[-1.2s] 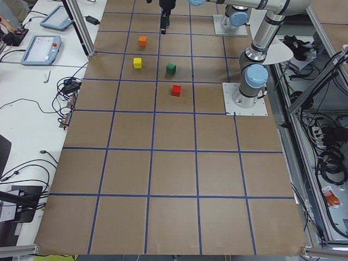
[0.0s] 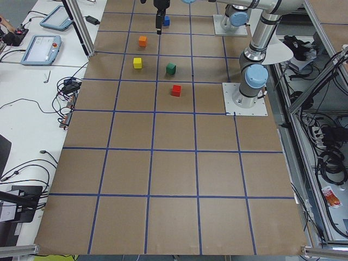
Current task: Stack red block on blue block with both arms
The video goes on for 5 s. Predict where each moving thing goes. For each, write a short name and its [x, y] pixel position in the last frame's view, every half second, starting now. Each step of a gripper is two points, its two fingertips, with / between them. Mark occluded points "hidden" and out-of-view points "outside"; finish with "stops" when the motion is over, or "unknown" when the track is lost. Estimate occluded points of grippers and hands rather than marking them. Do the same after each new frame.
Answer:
red block: [176, 91] [176, 91] [176, 91] [176, 91] [176, 91] [175, 90] [174, 89] [173, 88] [164, 64] [157, 49] [157, 51]
right gripper: [159, 34]/[158, 30] [163, 39]/[161, 35] [166, 45]/[165, 40] [170, 50]/[168, 45] [171, 74]/[169, 70] [172, 85]/[170, 82] [172, 87]/[171, 84] [172, 89]/[171, 86] [163, 67]/[163, 63] [155, 50]/[155, 46] [151, 49]/[151, 46]

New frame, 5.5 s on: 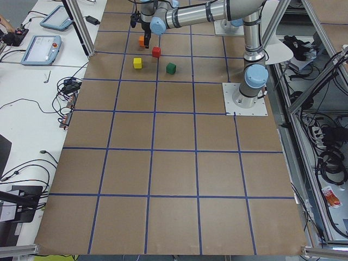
red block: [156, 52] [156, 52] [156, 52] [156, 52] [156, 52] [156, 51] [156, 49] [156, 41] [155, 21] [154, 9] hidden
right gripper: [147, 48]/[146, 45] [154, 42]/[153, 38] [159, 38]/[158, 34] stops
left gripper: outside outside outside outside [154, 51]/[156, 46] [154, 50]/[156, 46] [155, 50]/[156, 46] [155, 42]/[155, 39] [154, 21]/[155, 19] [155, 10]/[156, 8] [159, 10]/[159, 8]

